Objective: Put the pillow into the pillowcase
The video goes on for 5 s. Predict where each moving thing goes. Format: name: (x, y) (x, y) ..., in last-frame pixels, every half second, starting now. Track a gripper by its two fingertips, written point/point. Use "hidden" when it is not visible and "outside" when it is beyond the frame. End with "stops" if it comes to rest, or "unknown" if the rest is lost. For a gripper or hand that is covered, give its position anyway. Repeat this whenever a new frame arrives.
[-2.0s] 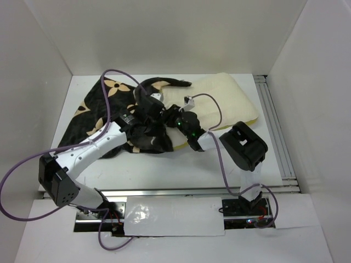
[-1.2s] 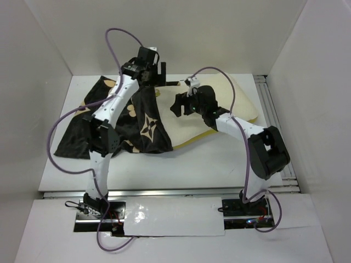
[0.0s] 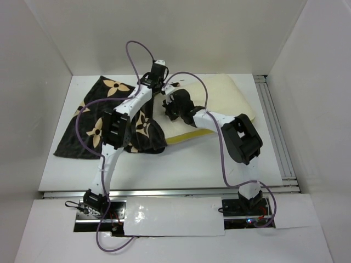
cream pillow with yellow edge: (201, 109) (198, 117) (198, 127) (199, 136) (201, 135) (203, 134) (204, 133) (202, 131) (198, 127) stops
black pillowcase with tan flowers: (112, 121) (115, 119) (116, 117) (117, 115) (118, 116) (119, 116) (120, 117) (121, 116) (123, 117) (124, 120) (125, 124)
robot's left gripper: (157, 89)/(157, 89) (173, 75)/(173, 75) (191, 89)/(192, 89) (158, 89)/(176, 91) (125, 141)/(142, 137) (131, 154)/(146, 150) (147, 139)/(153, 138) (151, 138)/(151, 138) (171, 146)/(171, 146) (186, 153)/(186, 153) (189, 159)/(189, 159)
robot's right gripper: (166, 113)/(166, 113) (162, 118)/(162, 118) (161, 122)/(173, 115) (170, 132)/(183, 118) (167, 153)/(175, 136) (175, 136)/(175, 136) (176, 131)/(176, 130) (175, 127)/(176, 126) (165, 127)/(166, 127) (172, 126)/(173, 126) (163, 135)/(170, 133)

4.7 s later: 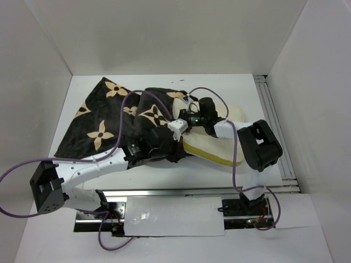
black pillowcase with tan flowers: (124, 122) (126, 126) (125, 130) (124, 130) stops
robot's left gripper: (186, 155)/(186, 155) (187, 160)/(194, 165) (165, 117)/(182, 121) (159, 99)/(174, 100) (159, 89)/(174, 91) (168, 92)/(182, 95) (173, 92)/(173, 92) (177, 90)/(177, 90) (177, 86)/(177, 86) (179, 88)/(179, 88) (180, 88)/(180, 88)
robot's right gripper: (168, 130)/(168, 130) (169, 133)/(179, 130) (200, 110)/(214, 108) (199, 102)/(210, 94) (193, 109)/(201, 97) (192, 108)/(201, 96) (191, 98)/(200, 85) (193, 110)/(197, 99) (195, 110)/(200, 102) (197, 106)/(202, 96) (194, 111)/(194, 111)

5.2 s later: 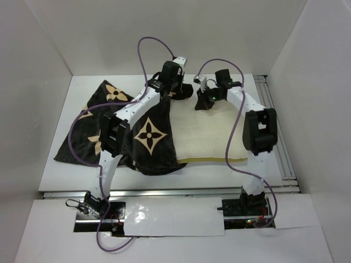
cream pillow with yellow edge: (199, 131) (184, 118) (170, 126) (172, 134) (170, 126) (171, 126) (174, 126) stops
black pillowcase with tan flowers: (122, 130) (122, 116) (123, 108) (133, 106) (137, 99) (140, 98) (141, 102) (138, 107) stops
robot's left gripper: (181, 86)/(181, 86) (189, 65)/(189, 65) (188, 82)/(188, 82) (198, 86)/(198, 86) (201, 94)/(201, 94) (205, 103)/(205, 103) (189, 81)/(203, 87) (145, 105)/(162, 103) (121, 136)/(137, 129) (130, 144)/(143, 140) (130, 136)/(141, 133)
robot's right gripper: (195, 108)/(195, 108) (174, 95)/(174, 95) (168, 110)/(168, 110) (178, 111)/(178, 111) (175, 103)/(175, 103) (179, 103)/(180, 103) (190, 95)/(201, 100) (170, 123)/(186, 116) (163, 150)/(176, 138) (168, 144)/(170, 142) (168, 143)/(169, 142)

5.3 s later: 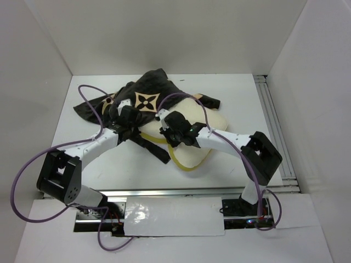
cream pillow with yellow edge: (176, 124) (174, 122) (171, 120) (170, 120) (170, 126) (170, 129) (170, 130) (170, 130) (168, 128) (163, 126) (163, 126)
black pillowcase with tan flowers: (139, 105) (139, 104) (138, 104) (135, 106) (130, 113) (128, 115) (127, 116) (127, 116) (126, 116) (122, 117) (122, 117)
robot's left gripper: (135, 131)/(135, 131) (146, 123)/(146, 123) (159, 130)/(159, 130) (161, 139)/(161, 139) (163, 150)/(165, 150) (158, 139)/(173, 141) (172, 88)/(187, 91) (167, 100)/(178, 105) (164, 99)/(174, 103) (157, 95)/(167, 98) (151, 91)/(165, 94)
robot's right gripper: (168, 142)/(169, 141) (162, 126)/(163, 126) (157, 120)/(158, 120) (157, 116)/(158, 116) (153, 133)/(165, 126) (179, 129)/(196, 124) (211, 115)/(227, 117) (209, 119)/(224, 121) (204, 121)/(220, 122) (203, 122)/(218, 122) (199, 122)/(214, 122)

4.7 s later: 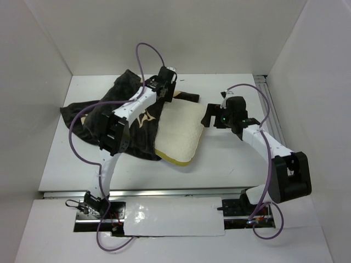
cream pillow with yellow edge: (163, 126) (163, 126) (163, 126) (163, 126) (164, 126) (164, 125) (162, 123) (159, 121) (159, 124) (166, 128) (171, 131)
black pillowcase with tan flowers: (122, 117) (122, 117) (122, 117) (122, 117) (122, 116) (123, 115) (129, 105) (136, 93) (142, 91) (150, 98) (154, 105)
robot's left gripper: (157, 96)/(168, 99) (148, 86)/(163, 88) (155, 96)/(166, 101) (154, 100)/(165, 105) (156, 98)/(156, 98) (162, 91)/(162, 91) (165, 89)/(165, 89) (176, 88)/(176, 88) (190, 105)/(190, 105) (198, 119)/(198, 119) (203, 133)/(203, 133)
robot's right gripper: (202, 122)/(217, 122) (198, 122)/(214, 122) (199, 122)/(214, 122) (199, 122)/(215, 122) (197, 122)/(212, 122) (184, 114)/(195, 107) (179, 114)/(179, 114) (177, 113)/(177, 113) (173, 117)/(173, 117) (185, 121)/(185, 121) (196, 114)/(196, 114)

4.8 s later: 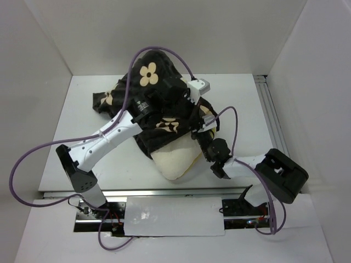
cream pillow with yellow edge: (171, 130) (172, 133) (172, 136) (179, 144) (181, 144) (181, 144) (181, 141) (181, 126) (197, 112) (210, 111) (213, 116)
black pillowcase with tan flowers: (156, 102) (152, 109) (150, 116) (145, 125) (144, 127) (145, 127) (148, 123) (160, 109) (199, 97) (216, 99) (216, 100)
robot's left gripper: (202, 124)/(202, 124) (213, 132)/(213, 132) (214, 129)/(214, 129) (197, 103)/(197, 103) (202, 111)/(202, 111) (199, 108)/(199, 108) (201, 112)/(201, 112) (204, 110)/(204, 110) (211, 103)/(211, 103) (212, 113)/(221, 120) (176, 121)/(191, 127)
robot's right gripper: (191, 116)/(191, 116) (195, 114)/(195, 114) (190, 115)/(199, 113) (195, 123)/(212, 123) (198, 122)/(215, 120) (206, 149)/(221, 154) (201, 161)/(207, 164) (186, 141)/(187, 141) (182, 118)/(182, 118) (196, 118)/(196, 118) (204, 140)/(220, 144)

